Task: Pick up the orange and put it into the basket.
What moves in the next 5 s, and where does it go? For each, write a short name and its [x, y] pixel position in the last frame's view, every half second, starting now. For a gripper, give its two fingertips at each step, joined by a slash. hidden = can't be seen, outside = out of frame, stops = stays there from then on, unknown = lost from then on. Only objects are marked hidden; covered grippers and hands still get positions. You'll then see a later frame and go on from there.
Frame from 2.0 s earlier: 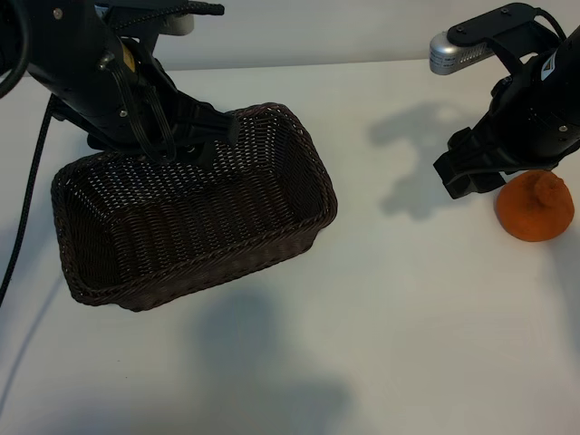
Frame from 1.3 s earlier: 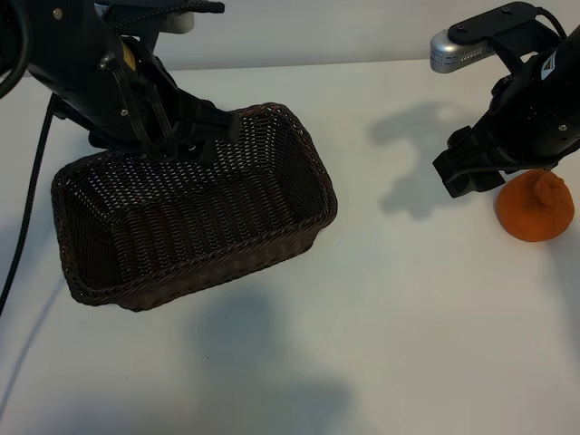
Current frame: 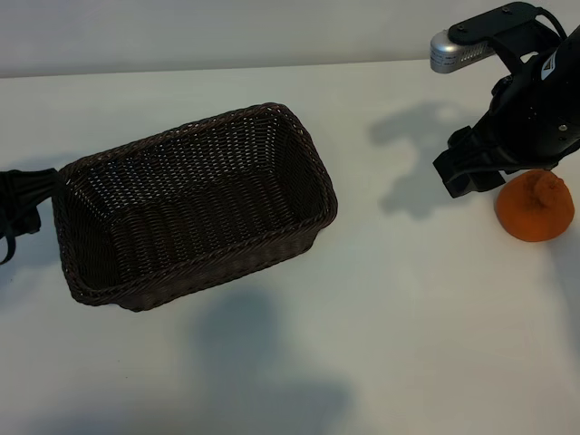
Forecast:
dark brown wicker basket: [194, 207] [194, 207] [194, 207] [198, 207] [206, 209] [213, 210] [196, 217] [202, 197] [216, 161] [252, 156] [288, 150]
robot's left gripper: outside/[27, 220] [24, 238]/[75, 219] [56, 252]/[103, 234] [77, 256]/[122, 240] [90, 261]/[132, 246] [101, 256]/[130, 244] [82, 230]/[111, 217] [91, 199]/[112, 186] [103, 172]/[122, 157] [149, 142]/[168, 128] [204, 149]/[223, 135]

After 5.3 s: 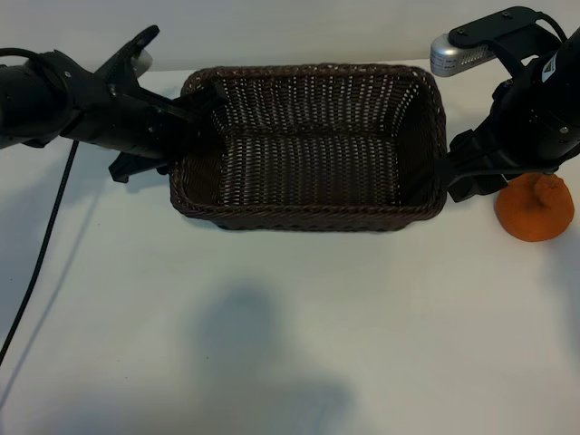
dark brown wicker basket: [308, 147] [308, 156] [309, 165] [310, 170] [310, 172] stops
robot's left gripper: [207, 154]/[225, 141] [209, 168]/[227, 155] [209, 169]/[227, 156] [207, 178]/[237, 156] [195, 176]/[233, 152] [170, 157]/[213, 141] [134, 118]/[182, 108] [63, 95]/[116, 93] outside outside outside

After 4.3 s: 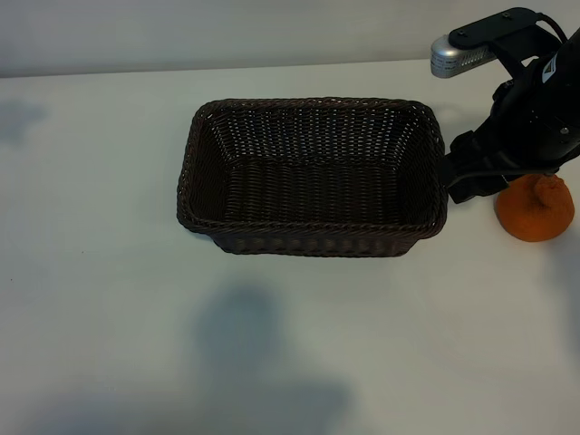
robot's right gripper: [458, 192]/[501, 174] [458, 192]/[501, 174] [458, 192]/[501, 174] [458, 192]/[501, 174] [458, 192]/[501, 174] [458, 192]/[501, 174] [458, 192]/[501, 174] [457, 191]/[501, 173] [456, 176]/[502, 162] [507, 157]/[556, 148] [516, 163]/[563, 158]

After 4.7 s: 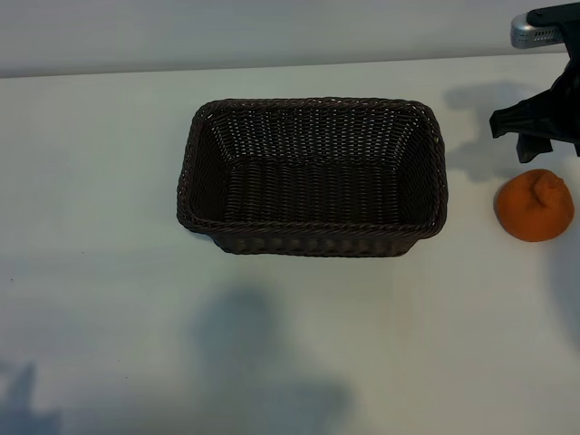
orange: [535, 205] [535, 205] [535, 205] [537, 203] [547, 194] [549, 182] [522, 152] [495, 123] [434, 140] [368, 169] [362, 191]
robot's right gripper: [526, 154]/[575, 149] [512, 178]/[557, 176] [523, 182]/[564, 182] [534, 182]/[553, 182] [548, 188]/[551, 188] [570, 152]/[574, 152] outside [519, 84]/[523, 83] [419, 110]/[422, 109] [366, 142]/[369, 141] [355, 169]/[358, 168]

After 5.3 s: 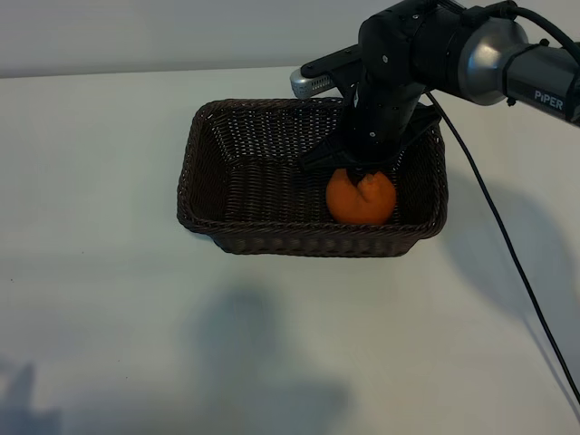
robot's right gripper: [354, 178]/[357, 177] [340, 187]/[363, 178] [331, 179]/[374, 163] [339, 136]/[382, 120] [498, 86]/[546, 77] outside outside outside outside outside outside

